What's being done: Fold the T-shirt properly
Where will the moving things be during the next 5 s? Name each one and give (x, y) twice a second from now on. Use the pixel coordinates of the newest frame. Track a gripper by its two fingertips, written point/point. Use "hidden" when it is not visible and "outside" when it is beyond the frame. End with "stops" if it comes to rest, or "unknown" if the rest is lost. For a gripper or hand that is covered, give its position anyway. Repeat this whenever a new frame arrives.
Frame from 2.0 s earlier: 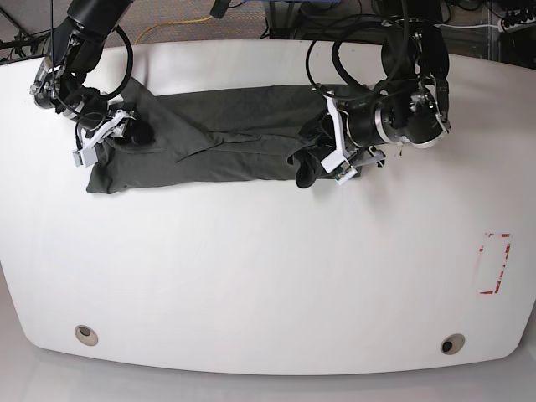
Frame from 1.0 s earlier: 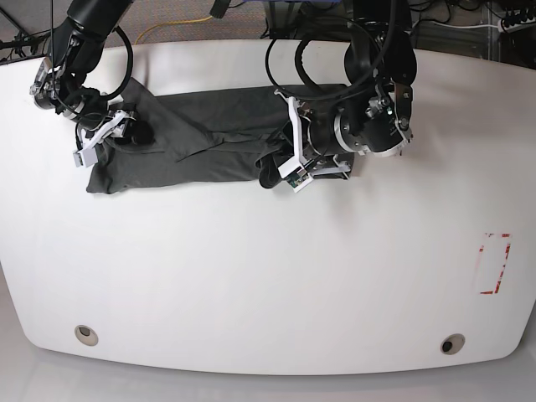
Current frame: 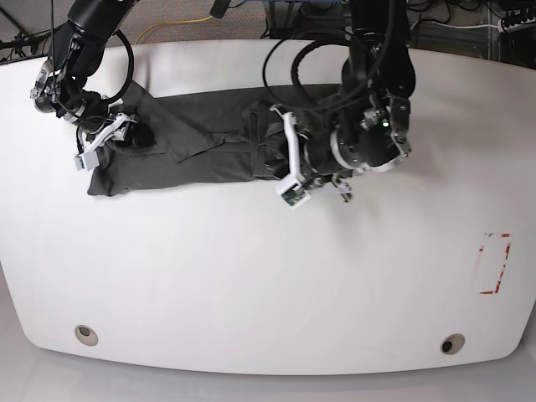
robot's left gripper: (278, 181)/(272, 174) (353, 182)/(346, 177) (338, 156)/(332, 151) (291, 136)/(287, 128) (280, 138)/(277, 130) (274, 167)/(270, 159) (291, 179)/(286, 172) (331, 150)/(326, 144) (355, 144)/(349, 139) stops
robot's right gripper: (146, 147)/(130, 146) (146, 147)/(130, 146) (147, 147)/(130, 146) (147, 147)/(130, 146) (147, 147)/(130, 146) (147, 147)/(130, 146) (140, 159)/(122, 160) (115, 183)/(89, 178) (103, 171)/(82, 162) (134, 158)/(113, 154) (127, 154)/(124, 153)

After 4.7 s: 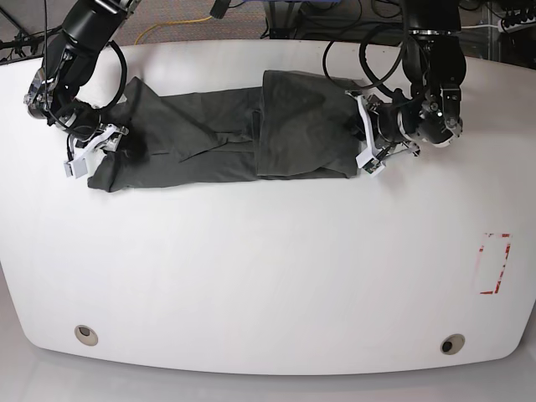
dark grey T-shirt: (226, 134) (233, 137) (240, 141) (258, 139) stops
robot's left gripper: (355, 141)/(349, 136) (352, 142)/(347, 137) (327, 148)/(322, 144) (319, 149)/(313, 145) (318, 148)/(312, 144) (319, 151)/(313, 147) (365, 182)/(359, 179) (410, 181)/(403, 179) (403, 174)/(396, 171) (337, 173)/(332, 166) (285, 159)/(281, 151)
robot's right gripper: (138, 158)/(119, 154) (124, 158)/(120, 158) (196, 158)/(193, 159) (262, 145)/(259, 148) (269, 159)/(257, 166) (284, 151)/(253, 174) (258, 145)/(235, 164) (318, 126)/(301, 144) (314, 150)/(295, 171) (233, 184)/(211, 198) (200, 201)/(195, 204)

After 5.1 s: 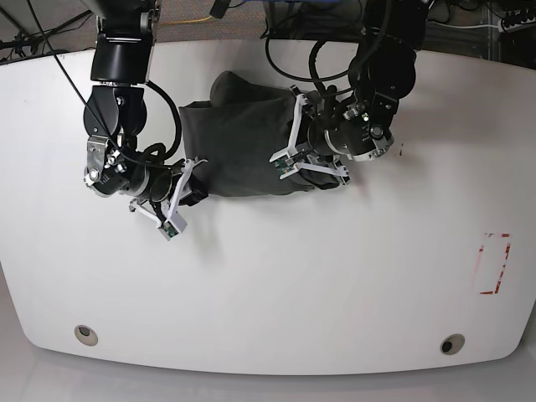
dark grey T-shirt: (255, 141) (281, 154) (307, 168) (314, 178) (324, 180) (343, 188) (351, 185) (355, 184) (407, 188) (475, 181) (519, 154)
robot's left gripper: (292, 154)/(287, 146) (324, 166)/(319, 160) (353, 212)/(348, 206) (325, 200)/(320, 193) (339, 165)/(333, 159) (399, 199)/(393, 194) (393, 227)/(387, 222) (359, 215)/(333, 201) (391, 198)/(371, 191) (488, 187)/(470, 182) (528, 164)/(510, 159)
robot's right gripper: (203, 200)/(198, 203) (203, 178)/(198, 181) (221, 190)/(216, 195) (244, 187)/(238, 191) (273, 184)/(268, 188) (302, 158)/(298, 163) (327, 167)/(323, 172) (250, 199)/(244, 203) (224, 200)/(218, 203) (213, 204)/(207, 208) (199, 195)/(193, 198)

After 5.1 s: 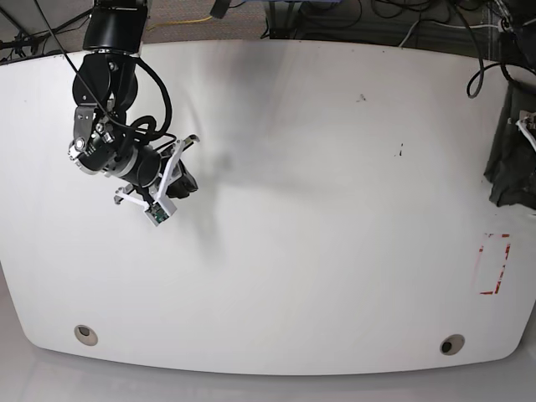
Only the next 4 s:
robot's left gripper: outside/(519, 150) (530, 206)/(509, 197) (459, 225)/(433, 221) (411, 153)/(386, 148) (377, 57)/(351, 50) (380, 2)/outside outside (372, 3)/(359, 2) (373, 10)/(360, 8)
robot's right gripper: (195, 192)/(189, 196) (186, 204)/(181, 208) (175, 221)/(169, 225) (138, 162)/(132, 163) (136, 77)/(130, 78) (155, 2)/(150, 2) outside (194, 2)/(190, 2) (194, 1)/(189, 2)

